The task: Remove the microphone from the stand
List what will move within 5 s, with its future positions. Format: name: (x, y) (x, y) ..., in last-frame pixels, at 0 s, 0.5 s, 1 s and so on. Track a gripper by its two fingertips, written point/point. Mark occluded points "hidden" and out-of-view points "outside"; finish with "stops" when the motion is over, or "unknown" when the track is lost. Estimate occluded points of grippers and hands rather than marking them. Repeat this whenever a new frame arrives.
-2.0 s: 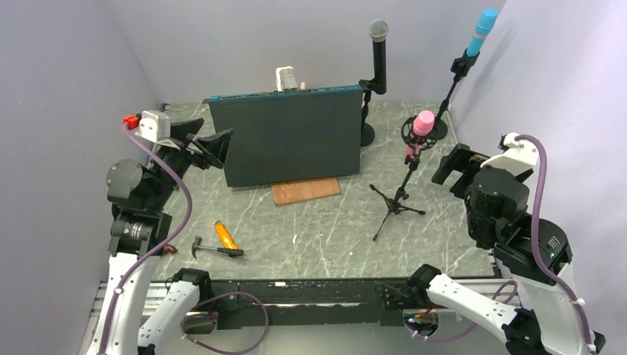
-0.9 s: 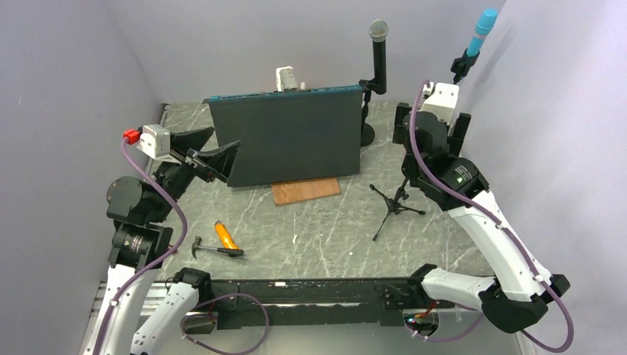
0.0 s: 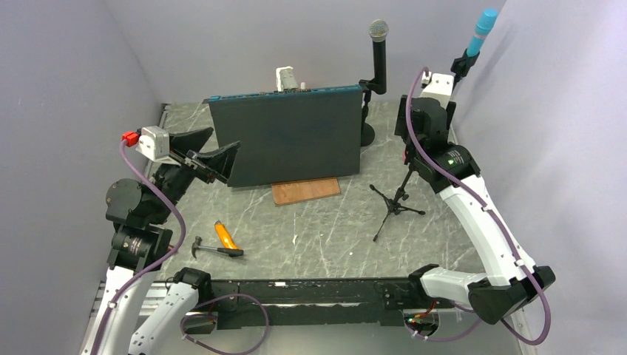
pink microphone: (418, 134) (424, 126) (452, 103) (403, 102) (329, 140) (281, 210) (267, 239) (269, 240) (272, 238) (269, 239) (258, 240)
robot's left gripper: (213, 128)/(240, 140) (212, 127)/(239, 140) (213, 128)/(240, 141) (214, 129)/(241, 141) (211, 129)/(238, 139) (208, 129)/(236, 136) (212, 121)/(240, 131) (221, 130)/(248, 142) (230, 133)/(256, 146) stops
robot's right gripper: (410, 117)/(435, 121) (417, 112)/(435, 115) (458, 80)/(479, 86) (470, 72)/(488, 77) (333, 115)/(345, 114) (271, 195)/(282, 193) (261, 212)/(273, 212) (261, 212)/(272, 213) (265, 210)/(275, 212) (260, 207)/(280, 210) (265, 209)/(290, 208)

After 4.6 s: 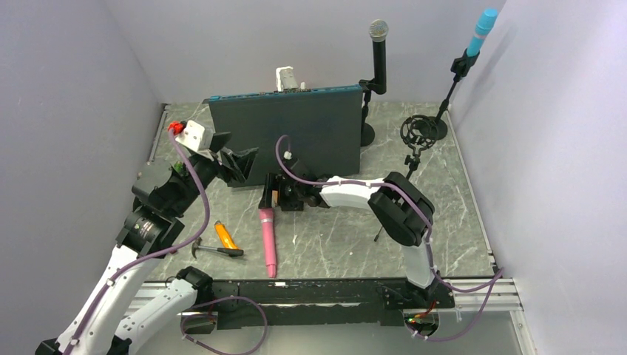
pink microphone: (268, 239) (254, 240) (246, 242) stops
black tripod stand with shock mount: (406, 174) (406, 174) (406, 174) (406, 174) (406, 174) (406, 174) (406, 173) (406, 172) (397, 174) (377, 174) (365, 173)
robot's left gripper: (232, 134)/(258, 148) (233, 134)/(259, 149) (230, 134)/(257, 148) (228, 135)/(255, 148) (230, 136)/(257, 148) (241, 137)/(267, 152) (287, 158)/(303, 178) (303, 171)/(315, 191) (301, 170)/(314, 190) (295, 166)/(309, 186) (295, 166)/(309, 186)
robot's right gripper: (260, 207)/(282, 209) (266, 207)/(292, 205) (280, 180)/(310, 176) (316, 158)/(349, 152) (386, 144)/(424, 151) (394, 174)/(429, 183) (385, 179)/(408, 184) (392, 175)/(410, 179) (397, 177)/(402, 178) (368, 179)/(371, 180) (342, 182)/(365, 183)

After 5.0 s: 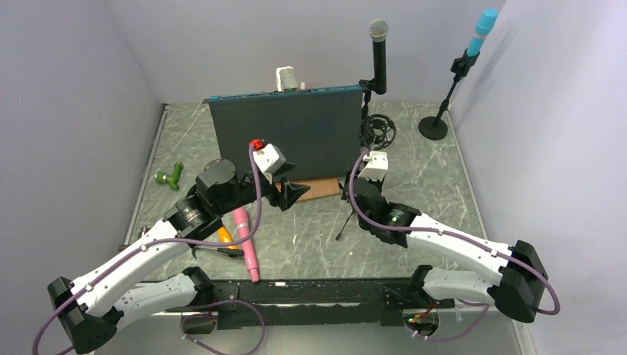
robot's left gripper: (295, 166)/(309, 186) (297, 167)/(311, 188) (298, 169)/(312, 189) (311, 174)/(325, 193) (339, 179)/(351, 192) (349, 174)/(360, 186) (349, 174)/(360, 186) (324, 168)/(336, 183) (274, 161)/(292, 179) (258, 160)/(278, 179) (261, 161)/(285, 184)
robot's right gripper: (348, 180)/(364, 181) (340, 202)/(368, 200) (349, 218)/(373, 223) (364, 197)/(369, 205) (365, 198)/(367, 202) (365, 195)/(366, 197) (360, 194)/(361, 195) (354, 190)/(358, 190) (355, 190)/(360, 190) (351, 190)/(357, 190) (365, 200)/(368, 200)

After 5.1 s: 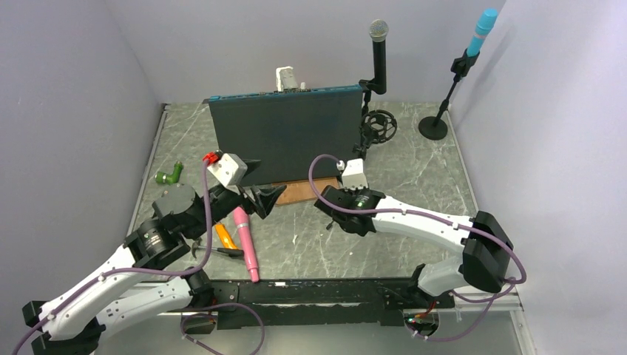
black tripod stand with shock mount: (362, 168) (362, 168) (362, 168) (362, 168) (361, 167) (360, 169) (371, 177) (369, 177) (368, 178) (368, 186) (369, 190)
robot's right gripper: (366, 200)/(368, 200) (359, 190)/(382, 191) (352, 189)/(368, 190) (353, 188)/(361, 189) (353, 188)/(358, 188) (350, 190)/(356, 190) (350, 187)/(376, 184) (362, 162)/(377, 161) (368, 154)/(376, 153) (363, 173)/(368, 173) (353, 186)/(376, 185)

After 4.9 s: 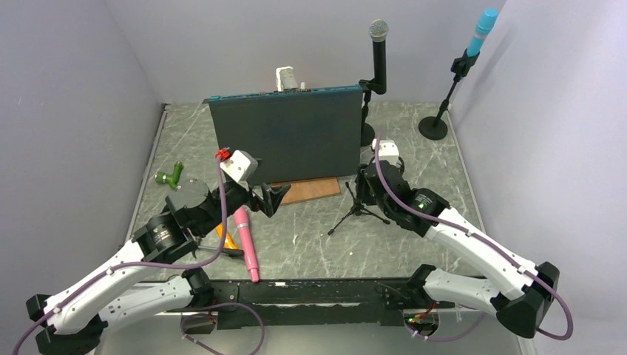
black tripod stand with shock mount: (369, 189) (369, 190) (369, 190) (377, 189) (416, 193) (464, 211) (472, 221) (471, 224) stops
robot's left gripper: (263, 161)/(290, 184) (263, 161)/(290, 184) (264, 161)/(291, 184) (263, 161)/(290, 184) (263, 161)/(289, 184) (264, 162)/(290, 186) (265, 163)/(290, 187) (263, 163)/(289, 188) (263, 163)/(289, 188) (266, 164)/(292, 188) (280, 159)/(304, 184)
robot's right gripper: (357, 186)/(372, 186) (350, 208)/(374, 207) (353, 190)/(368, 190) (361, 190)/(368, 190) (406, 186)/(411, 188) (456, 203)/(461, 209) (467, 213)/(471, 218) (460, 205)/(473, 227) (445, 199)/(462, 227) (433, 201)/(449, 229) (383, 186)/(406, 202)

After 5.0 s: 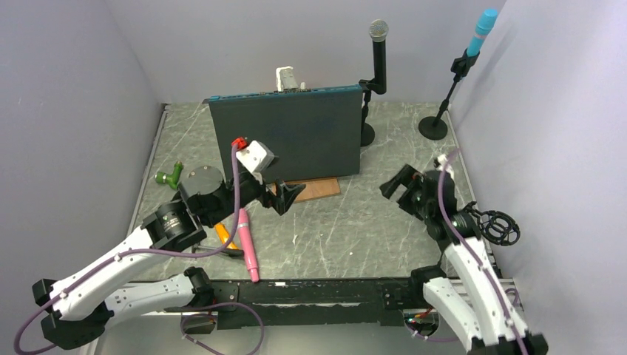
black microphone with silver head: (379, 56) (379, 56) (379, 56) (381, 57) (402, 91) (393, 128) (388, 146) (391, 157) (333, 172) (265, 217) (260, 228)
black round-base microphone stand: (366, 116) (366, 116) (366, 116) (369, 120) (391, 159) (364, 198) (334, 210) stops
robot's left gripper: (280, 159)/(305, 184) (270, 150)/(296, 175) (272, 154)/(298, 180) (273, 155)/(298, 181) (275, 158)/(300, 185) (288, 166)/(309, 195) (300, 173)/(319, 202) (294, 170)/(315, 198) (241, 155)/(273, 172) (215, 151)/(251, 160) (215, 151)/(251, 160)
robot's right gripper: (382, 186)/(405, 201) (377, 97)/(406, 103) (366, 50)/(393, 52) (372, 66)/(382, 65) (407, 95)/(419, 96) (372, 146)/(384, 143) (365, 156)/(376, 155) (398, 169)/(408, 174) (307, 180)/(315, 179) (254, 231)/(263, 228) (246, 239)/(265, 234)

